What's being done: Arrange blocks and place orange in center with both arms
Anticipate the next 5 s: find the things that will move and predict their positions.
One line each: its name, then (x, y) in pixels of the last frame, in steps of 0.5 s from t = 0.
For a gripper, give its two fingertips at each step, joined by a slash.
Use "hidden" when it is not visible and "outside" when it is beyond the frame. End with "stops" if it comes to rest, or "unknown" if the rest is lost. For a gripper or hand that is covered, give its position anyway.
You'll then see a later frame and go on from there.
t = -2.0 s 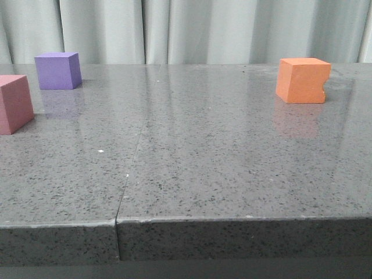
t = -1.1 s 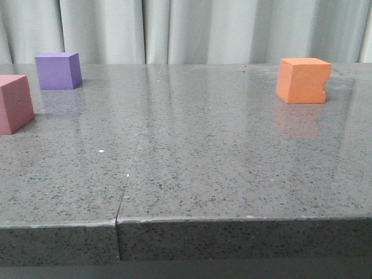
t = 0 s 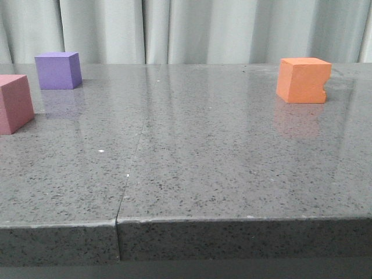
orange block: (303, 80) (303, 80) (303, 80) (303, 80) (303, 80) (303, 80) (303, 80) (303, 80) (303, 80) (303, 78) (285, 74)
robot's right gripper: outside outside outside outside outside outside/(349, 3) (289, 39)/(326, 44) (280, 70)/(318, 74) (281, 84)/(312, 87) (282, 84)/(311, 87) (267, 56)/(296, 60)

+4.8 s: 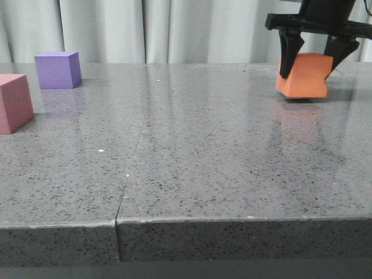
orange block: (304, 75) (256, 72) (208, 69) (197, 76) (195, 87) stops
robot's right gripper: (282, 78)/(311, 81) (233, 43)/(262, 49) (182, 62)/(213, 68) (177, 79)/(209, 84) (171, 83)/(209, 91) (169, 83)/(210, 91) (172, 54)/(213, 63) (195, 3)/(209, 7) outside outside outside

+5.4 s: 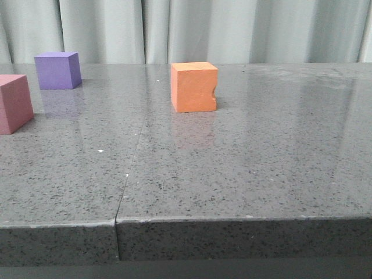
robot's left gripper: outside outside outside outside outside outside (154, 13)/(165, 22) (174, 44)/(187, 57) (177, 60)/(191, 73) (178, 77)/(191, 91) (180, 79)/(189, 88)

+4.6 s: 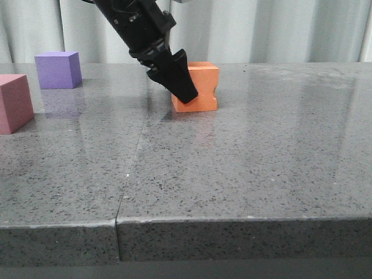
orange block: (195, 87) (194, 85) (185, 64) (133, 28) (78, 36) (33, 59) (29, 69) (34, 76) (38, 81) stops
robot's left gripper: (178, 77)/(191, 91) (180, 80)/(189, 88) (173, 66)/(186, 70) (117, 25)/(138, 28) (61, 34)/(88, 36) (7, 60)/(38, 62) (16, 73)/(46, 72) (20, 80)/(50, 78) (15, 81)/(56, 79) (8, 46)/(48, 43) (9, 3)/(14, 2)

